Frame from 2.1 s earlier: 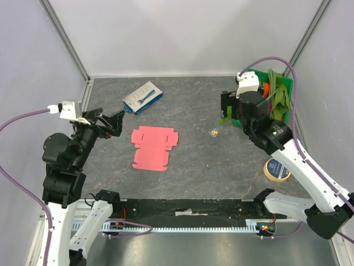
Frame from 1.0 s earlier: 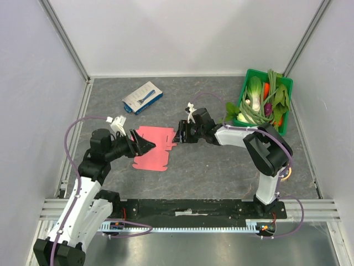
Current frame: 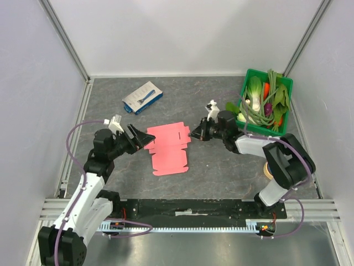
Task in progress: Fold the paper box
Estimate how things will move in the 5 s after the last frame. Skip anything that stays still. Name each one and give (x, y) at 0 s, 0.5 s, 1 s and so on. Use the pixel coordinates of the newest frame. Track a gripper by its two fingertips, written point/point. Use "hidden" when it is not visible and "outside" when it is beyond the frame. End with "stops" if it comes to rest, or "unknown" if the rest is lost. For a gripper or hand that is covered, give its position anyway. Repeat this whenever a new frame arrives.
pink paper box: (168, 147) (176, 149) (175, 150) (179, 160) (183, 168) (183, 169) (183, 168) (182, 169) stops
robot's left gripper: (146, 142)/(154, 137) (148, 146)/(155, 141) (153, 145)/(156, 144) (157, 143)/(157, 143) (170, 153)/(170, 153) (168, 152)/(169, 154) (168, 137)/(168, 137) (174, 141)/(174, 141) (177, 144)/(177, 144) (174, 140)/(175, 142) (169, 144)/(169, 144)
robot's right gripper: (189, 135)/(189, 135) (199, 137)/(199, 137) (200, 137)/(200, 137) (199, 126)/(206, 122) (178, 148)/(178, 142) (181, 151)/(181, 151) (180, 152)/(180, 152) stops

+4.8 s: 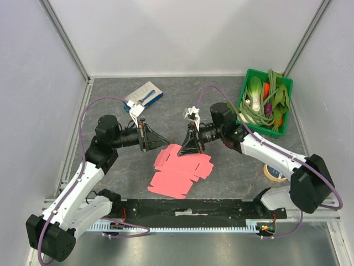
pink paper box: (180, 170) (181, 171) (181, 172) (181, 173) (181, 174) (182, 174) (182, 175) (181, 175) (182, 170) (183, 161) (181, 160)
robot's left gripper: (169, 141)/(169, 142) (170, 145)/(170, 146) (169, 140)/(169, 141) (173, 145)/(174, 146) (176, 149)/(177, 150) (173, 149)/(174, 152) (176, 152)/(177, 155) (178, 154)/(178, 154) (159, 136)/(162, 139) (160, 151)/(160, 151) (161, 153)/(161, 154)
robot's right gripper: (178, 154)/(178, 154) (179, 155)/(179, 155) (179, 154)/(179, 154) (179, 155)/(179, 155) (179, 158)/(179, 158) (179, 159)/(179, 159) (179, 158)/(179, 158) (178, 160)/(178, 160) (178, 154)/(178, 154) (183, 141)/(183, 141) (182, 139)/(182, 139)

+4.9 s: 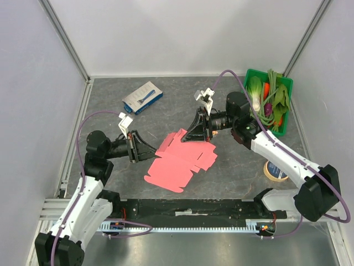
pink paper box: (181, 160) (182, 160) (182, 159) (182, 159) (185, 162) (186, 164) (187, 166) (184, 158) (184, 155) (182, 158) (181, 160)
robot's left gripper: (161, 153)/(161, 154) (162, 152)/(162, 155) (166, 158)/(166, 160) (166, 154)/(167, 155) (155, 141)/(159, 146) (167, 143)/(171, 145) (167, 148)/(167, 148) (162, 146)/(162, 146) (162, 144)/(162, 144) (162, 144)/(162, 144) (160, 139)/(164, 138)
robot's right gripper: (182, 139)/(182, 139) (182, 140)/(182, 140) (179, 139)/(179, 139) (179, 137)/(179, 137) (180, 143)/(180, 143) (180, 147)/(180, 147) (180, 147)/(180, 147) (185, 134)/(193, 129) (182, 135)/(188, 128) (182, 136)/(182, 136) (185, 141)/(185, 141)

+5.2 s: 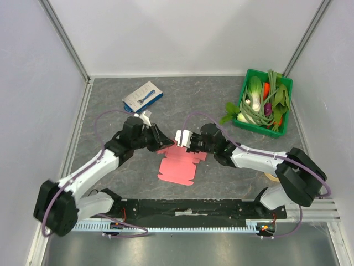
pink paper box: (180, 160) (178, 158) (177, 158) (175, 158) (170, 154) (168, 151) stops
robot's left gripper: (172, 144)/(173, 143) (173, 139)/(175, 135) (169, 140)/(171, 136) (170, 139)/(170, 138) (167, 135)/(167, 135) (163, 135)/(163, 135) (163, 134)/(163, 134) (163, 133)/(163, 133) (163, 134)/(163, 134) stops
robot's right gripper: (182, 141)/(182, 141) (179, 137)/(179, 137) (177, 140)/(177, 140) (176, 140)/(176, 140) (176, 142)/(182, 130) (170, 135)/(180, 138) (174, 134)/(176, 143) (173, 135)/(174, 143) (172, 137)/(173, 141) (173, 137)/(173, 139) (174, 137)/(174, 138)

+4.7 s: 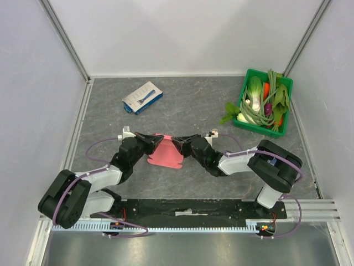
pink paper box: (167, 150) (169, 150) (172, 149) (175, 149) (176, 149) stops
robot's left gripper: (163, 136)/(163, 136) (163, 137)/(163, 137) (160, 145)/(163, 141) (149, 144)/(151, 142) (153, 139)/(154, 138) (160, 139)/(161, 138) (165, 146)/(166, 146) (164, 143)/(165, 143) (148, 148)/(152, 147) (154, 140)/(157, 140) (160, 142)/(164, 143)
robot's right gripper: (173, 137)/(173, 139) (173, 137)/(173, 137) (180, 136)/(180, 136) stops

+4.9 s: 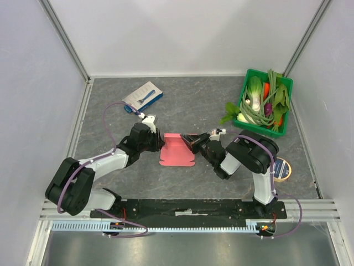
robot's left gripper: (160, 142)/(164, 143) (162, 140)/(167, 141) (164, 137)/(167, 138) (166, 133)/(166, 133) (165, 135)/(168, 135) (157, 140)/(162, 140) (161, 142)/(166, 143) (162, 138)/(165, 138) (165, 134)/(165, 134) (164, 134)/(166, 134) (151, 139)/(160, 139)

